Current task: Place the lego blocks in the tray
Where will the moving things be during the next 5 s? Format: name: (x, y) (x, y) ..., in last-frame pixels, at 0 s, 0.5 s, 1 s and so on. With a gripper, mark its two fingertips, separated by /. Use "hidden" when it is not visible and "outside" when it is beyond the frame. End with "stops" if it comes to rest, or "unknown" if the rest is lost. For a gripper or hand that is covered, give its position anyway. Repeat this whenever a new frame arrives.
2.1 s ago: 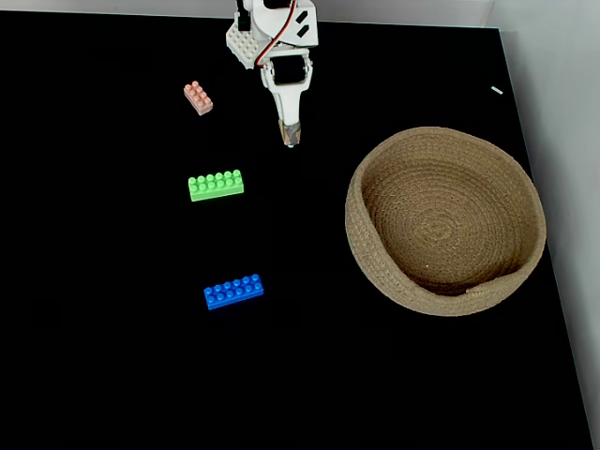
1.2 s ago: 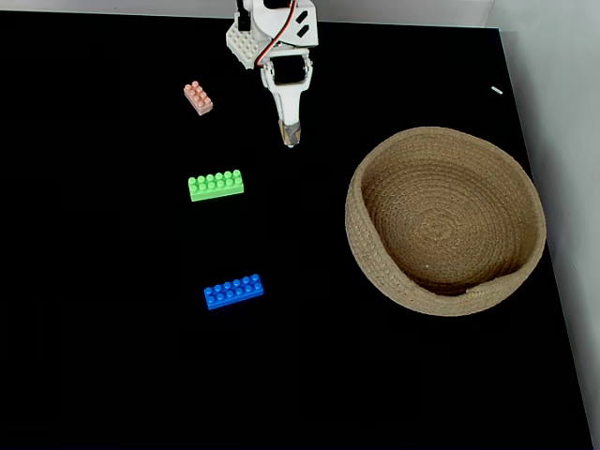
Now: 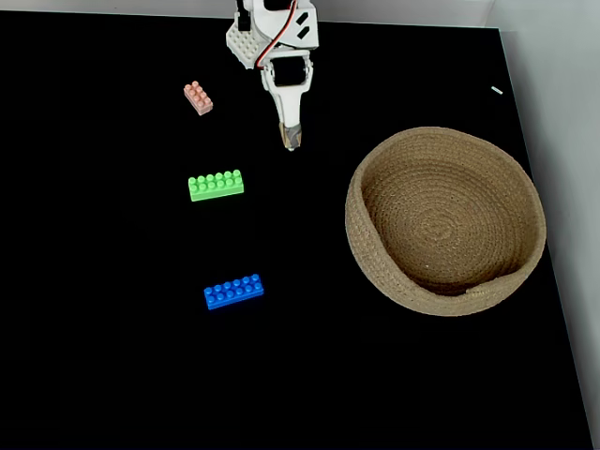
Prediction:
green lego block: (216, 186) (216, 186) (215, 185) (214, 182) (244, 184) (320, 192) (397, 200) (397, 221) (397, 243) stops
white robot gripper: (292, 149)/(290, 145) (245, 174)/(255, 154) (216, 190)/(231, 162) (214, 193)/(225, 170) (245, 192)/(251, 175) (324, 186)/(324, 178) (404, 180)/(397, 180) (310, 219)/(307, 216) (216, 258)/(217, 252) (209, 290)/(213, 264) (239, 301)/(240, 268)

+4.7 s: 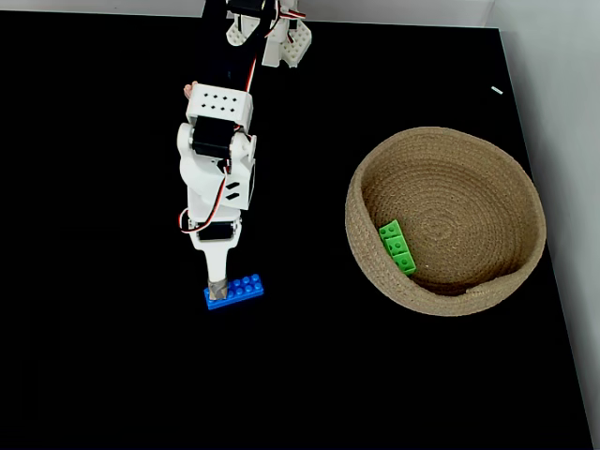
blue lego block: (233, 292) (233, 292) (237, 243) (310, 179) (380, 164) (425, 174) (466, 186) (474, 188) stops
white robot gripper: (218, 298)/(222, 265) (252, 304)/(251, 270) (256, 258)/(256, 237) (328, 191)/(333, 174) (397, 161)/(398, 145) (315, 161)/(328, 148) (196, 166)/(227, 155) (190, 144)/(223, 131) (205, 124)/(238, 109) (192, 123)/(233, 106) (180, 115)/(224, 99)

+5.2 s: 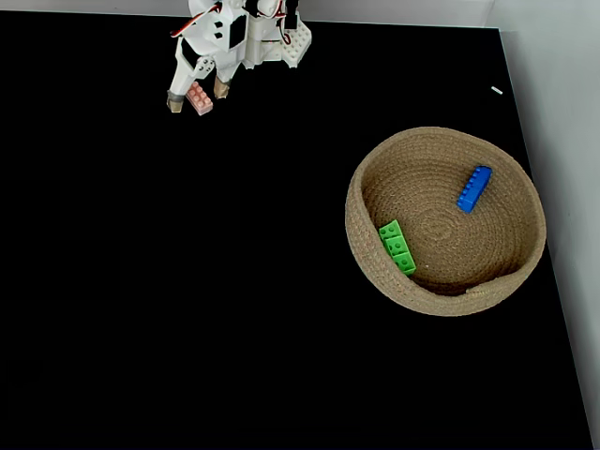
pink lego block: (198, 98) (195, 104) (207, 117) (250, 153) (315, 179) (355, 179) (406, 178) (382, 205) (374, 212) stops
white robot gripper: (175, 112)/(220, 97) (185, 113)/(209, 105) (199, 120)/(224, 117) (243, 155)/(269, 151) (309, 184)/(330, 175) (347, 187)/(368, 173) (404, 186)/(417, 170) (412, 192)/(424, 173) (360, 179)/(366, 172) (269, 168)/(272, 164) (278, 152)/(277, 148)

